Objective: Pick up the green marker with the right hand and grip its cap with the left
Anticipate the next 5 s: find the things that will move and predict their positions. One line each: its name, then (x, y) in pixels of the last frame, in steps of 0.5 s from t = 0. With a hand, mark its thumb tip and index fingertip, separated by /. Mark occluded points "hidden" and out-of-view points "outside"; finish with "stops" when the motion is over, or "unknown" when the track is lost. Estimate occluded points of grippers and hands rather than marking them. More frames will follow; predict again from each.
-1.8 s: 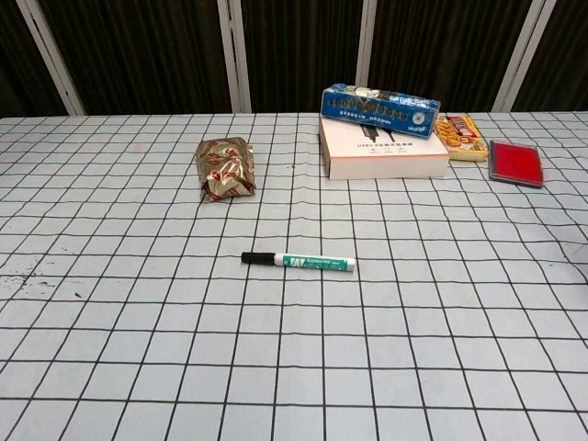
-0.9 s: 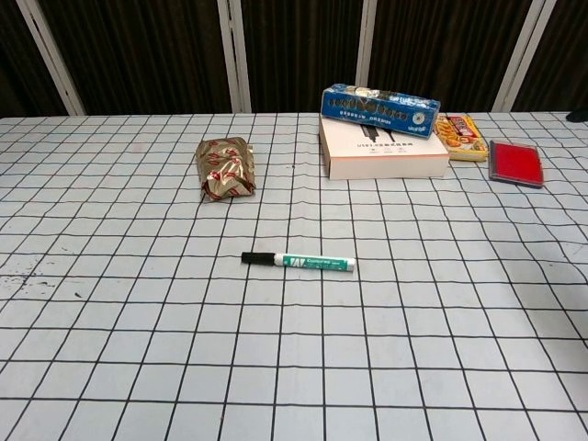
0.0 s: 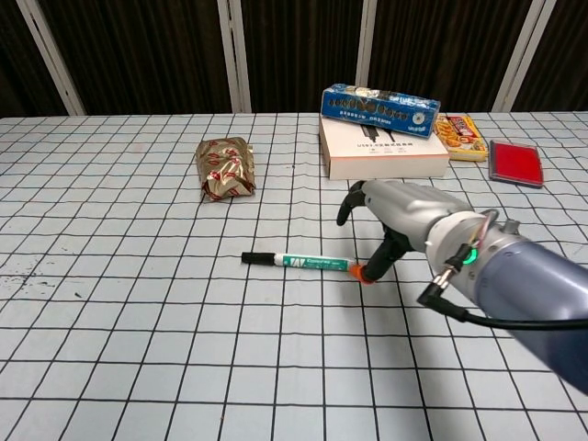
green and white marker: (306, 262) (306, 262) (306, 262) (306, 262) (306, 262) (306, 262) (307, 263) (303, 261) (292, 242) (282, 185) (274, 158)
black marker cap: (258, 258) (258, 258) (258, 258) (258, 258) (258, 258) (258, 258) (259, 257) (255, 254) (242, 234) (215, 175) (201, 147)
right robot hand: (350, 268)/(340, 223) (336, 274)/(330, 245) (326, 276)/(323, 254) (319, 273)/(317, 253) (317, 271)/(317, 253) (317, 271)/(318, 255) (319, 273)/(320, 255) (313, 269)/(319, 255) (304, 252)/(310, 236) (297, 196)/(302, 176) (288, 169)/(295, 149)

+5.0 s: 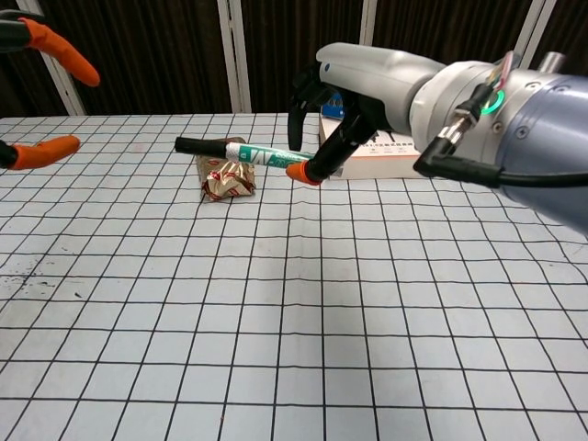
green and white marker: (274, 158) (281, 164) (282, 155) (286, 153) (285, 148) (282, 147) (283, 148) (287, 149) (283, 150) (282, 148) (280, 143)
black marker cap: (201, 147) (209, 164) (210, 147) (212, 149) (211, 142) (208, 141) (209, 143) (213, 140) (210, 143) (208, 142) (205, 139)
left robot hand: (76, 141)/(96, 82) (125, 154)/(147, 84) (145, 176)/(168, 110) (173, 172)/(190, 112) (191, 168)/(204, 118) (202, 161)/(210, 122) (206, 155)/(210, 123) (206, 150)/(207, 123) (201, 153)/(202, 127) stops
right robot hand: (288, 169)/(295, 149) (297, 173)/(300, 152) (297, 167)/(302, 147) (301, 164)/(306, 143) (300, 160)/(305, 139) (297, 159)/(303, 138) (299, 159)/(305, 139) (301, 160)/(308, 140) (298, 161)/(304, 141) (296, 159)/(303, 139) (295, 154)/(302, 133)

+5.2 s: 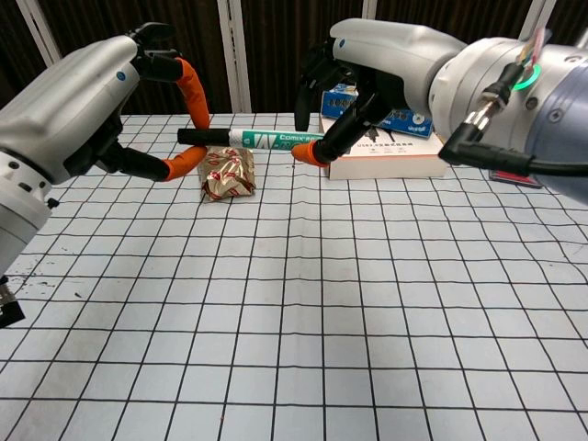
green and white marker: (279, 141) (283, 145) (284, 145) (285, 146) (284, 148) (286, 150) (300, 160) (324, 198) (338, 241) (324, 259) (318, 264)
black marker cap: (204, 137) (208, 136) (210, 133) (211, 133) (208, 134) (201, 135) (183, 140) (138, 155) (147, 216) (197, 255) (205, 254)
left robot hand: (203, 150)/(203, 128) (203, 149)/(210, 118) (207, 146)/(210, 121) (210, 145)/(212, 122) (210, 147)/(211, 125) (203, 147)/(204, 125) (185, 152)/(186, 129) (142, 167)/(142, 145) (149, 226)/(149, 208) (197, 263)/(199, 245) (192, 265)/(208, 209)
right robot hand: (294, 151)/(301, 130) (298, 156)/(305, 136) (299, 157)/(306, 137) (300, 159)/(307, 138) (299, 161)/(306, 141) (303, 163)/(309, 143) (318, 172)/(325, 152) (343, 209)/(347, 190) (357, 251)/(360, 232) (343, 269)/(346, 253) (336, 275)/(340, 258)

